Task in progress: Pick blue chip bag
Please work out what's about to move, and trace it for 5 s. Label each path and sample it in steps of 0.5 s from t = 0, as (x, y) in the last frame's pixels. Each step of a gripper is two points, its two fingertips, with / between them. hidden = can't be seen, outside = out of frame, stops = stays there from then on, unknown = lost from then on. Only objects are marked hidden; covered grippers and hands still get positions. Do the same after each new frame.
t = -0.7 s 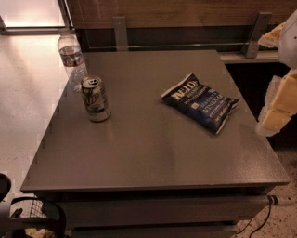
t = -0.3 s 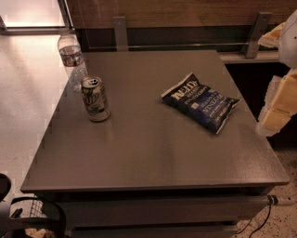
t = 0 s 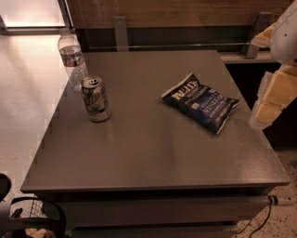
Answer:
blue chip bag: (201, 102) (201, 102) (201, 102) (201, 102) (201, 102) (201, 102) (200, 103) (197, 103) (196, 103) (196, 103) (196, 100)
robot gripper: (255, 125)/(252, 43) (246, 112)/(244, 47) (238, 107)/(239, 53) (228, 114)/(231, 63) (215, 119)/(221, 69) (200, 125)/(210, 76) (193, 124)/(203, 84) (188, 120)/(197, 90) (187, 117)/(195, 93) (187, 116)/(194, 94) (188, 112)/(195, 91)

